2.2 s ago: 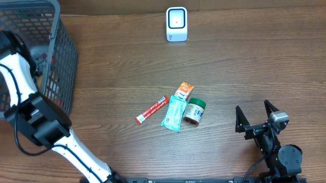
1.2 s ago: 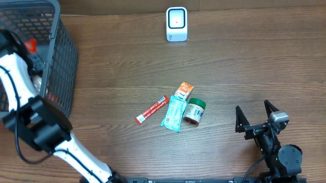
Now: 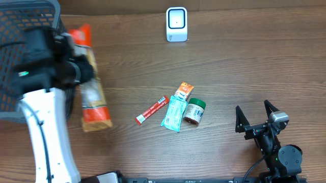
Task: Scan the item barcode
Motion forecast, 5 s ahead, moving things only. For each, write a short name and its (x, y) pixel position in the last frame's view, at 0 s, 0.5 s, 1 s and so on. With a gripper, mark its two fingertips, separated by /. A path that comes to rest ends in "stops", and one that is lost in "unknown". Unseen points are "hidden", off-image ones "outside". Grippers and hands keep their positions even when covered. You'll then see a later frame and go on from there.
orange-ended spaghetti pack: (91, 78) (127, 102) (129, 108) (143, 106) (144, 106) (141, 106) stops
red stick packet: (152, 110) (152, 110) (152, 110) (158, 108) stops
left gripper: (79, 74)/(95, 71) (122, 95)/(137, 96) (125, 99)/(139, 100) (138, 97)/(150, 98) (138, 94)/(151, 95) (134, 85)/(149, 85) (129, 73)/(142, 73) (123, 67)/(135, 66) stops
right gripper: (237, 106)/(266, 101) (237, 106)/(266, 101) (237, 106)/(266, 101) (237, 106)/(266, 101) (237, 106)/(266, 101) (237, 106)/(266, 101) (237, 106)/(266, 101) (237, 106)/(266, 101) (238, 106)/(266, 101) (243, 102)/(272, 99) (256, 94)/(290, 94)

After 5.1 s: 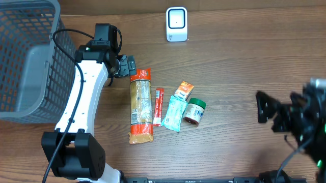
green-lidded jar: (195, 111) (195, 111) (195, 111) (195, 111) (195, 111) (195, 111) (195, 112) (195, 112) (200, 108) (207, 102) hidden
right gripper: (259, 92)/(293, 93) (236, 87)/(268, 95) (214, 82)/(243, 97) (194, 87)/(221, 100) (190, 92)/(215, 104) (190, 95)/(213, 106) (191, 97)/(212, 108) (191, 100)/(210, 109) (195, 98)/(214, 106) (200, 95)/(218, 102) (200, 99)/(217, 105)

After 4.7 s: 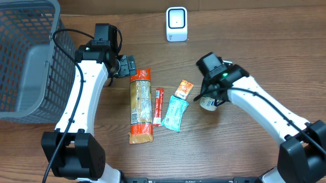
green-lidded jar: (209, 100) hidden hidden hidden (211, 98) (211, 98) (211, 98) (211, 98) (212, 100) (213, 102) (215, 104)
right gripper: (202, 94)/(220, 101) (198, 103)/(215, 108) (198, 105)/(215, 110) (199, 105)/(216, 111) (206, 83)/(234, 97) (205, 84)/(232, 100) (204, 88)/(229, 104) (203, 91)/(226, 106) (204, 93)/(225, 106) (204, 98)/(226, 106) (205, 101)/(227, 107)

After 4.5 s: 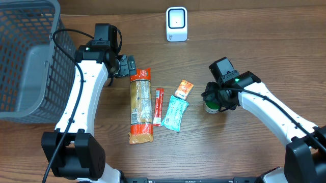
green-lidded jar: (213, 102) (215, 104) (217, 105) (217, 106) (216, 106) (216, 106) (216, 102) (216, 96) (215, 90) (212, 77) (203, 58)
right gripper: (204, 98)/(226, 106) (205, 101)/(227, 107) (206, 105)/(229, 107) (205, 106)/(231, 109) (205, 107)/(231, 110) (205, 108)/(231, 110) (205, 104)/(230, 106) (205, 98)/(228, 100) (205, 91)/(227, 93) (202, 79)/(223, 79) (193, 61)/(214, 60)

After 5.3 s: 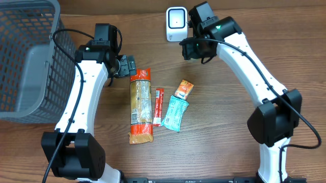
green-lidded jar: (194, 50) (183, 27) (175, 8) (173, 2) (175, 5) (176, 6) (176, 4) hidden (248, 62) (255, 79) (257, 86)
right gripper: (184, 54)/(205, 52) (175, 31)/(193, 28) (167, 11)/(184, 7) (165, 4)/(182, 2) (168, 6)/(184, 4) (169, 8)/(185, 6) (169, 6)/(185, 4) (196, 17)/(215, 17) (231, 51)/(253, 54) (243, 75)/(266, 81) (244, 75)/(275, 83)

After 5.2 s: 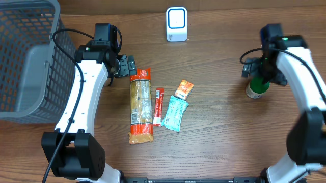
right gripper: (243, 73)/(279, 82) (225, 78)/(253, 88) (199, 92)/(221, 101) (179, 105)/(199, 114) (177, 106)/(196, 114) (179, 102)/(197, 111) (181, 99)/(197, 107) (182, 97)/(197, 105) (181, 97)/(197, 103) stops

